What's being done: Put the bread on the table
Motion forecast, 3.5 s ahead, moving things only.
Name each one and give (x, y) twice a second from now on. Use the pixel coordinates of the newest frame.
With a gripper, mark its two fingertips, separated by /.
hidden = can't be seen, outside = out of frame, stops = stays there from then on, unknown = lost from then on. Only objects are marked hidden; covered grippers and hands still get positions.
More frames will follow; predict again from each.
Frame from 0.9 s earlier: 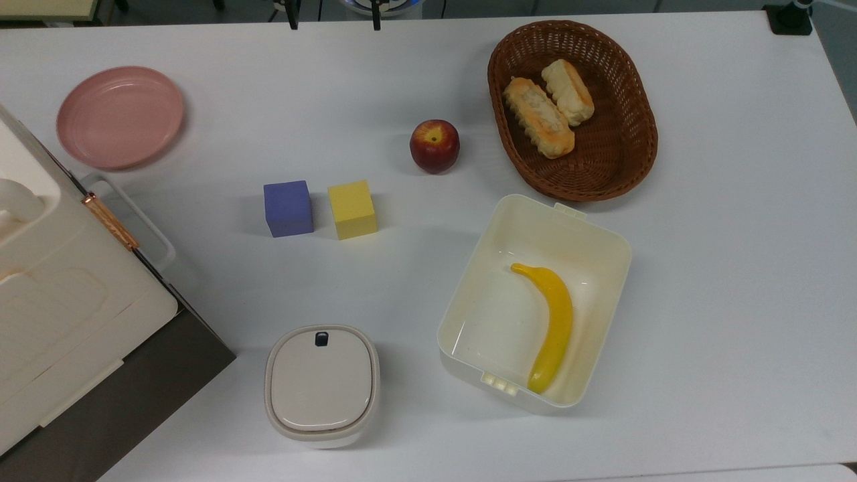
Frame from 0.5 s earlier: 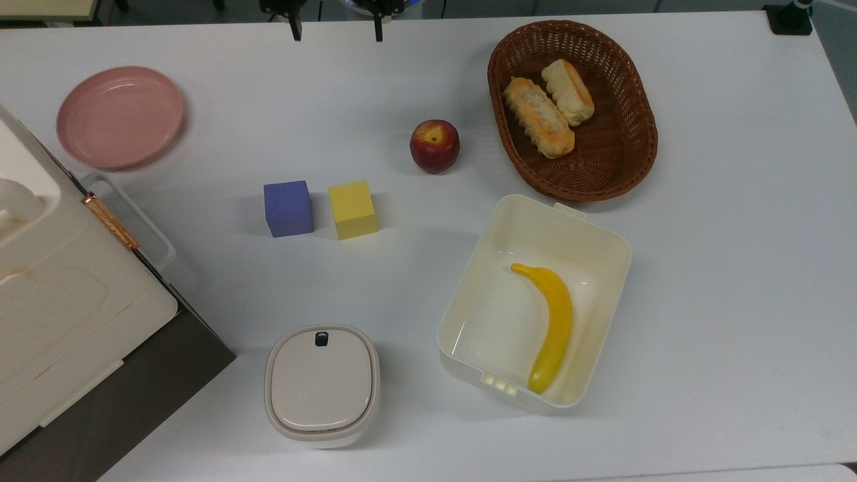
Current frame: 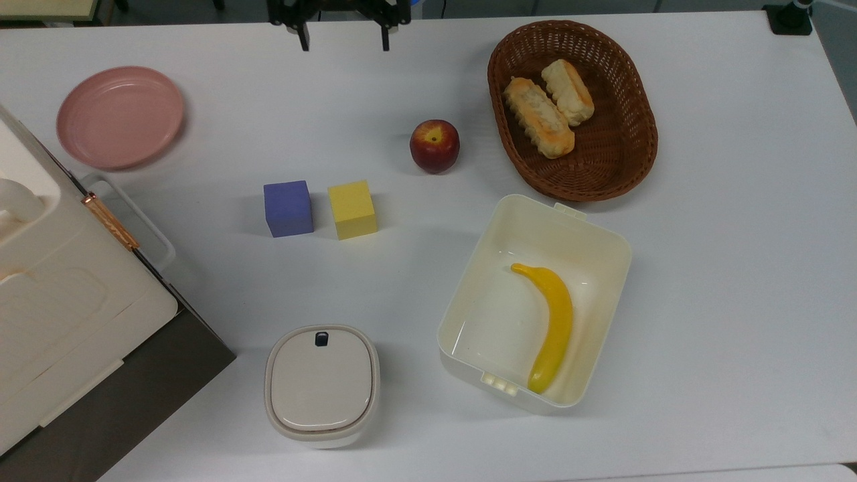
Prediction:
small golden bread roll: (568, 91) (568, 91) (568, 91) (568, 91) (569, 91) (565, 78) (471, 107) (407, 172)
gripper: (310, 46)/(383, 46) (383, 64)/(450, 56) (495, 76)/(550, 61) (554, 87)/(600, 73) (555, 95)/(588, 85) (561, 72)/(578, 68) (458, 102)/(479, 99) (349, 112)/(399, 110)

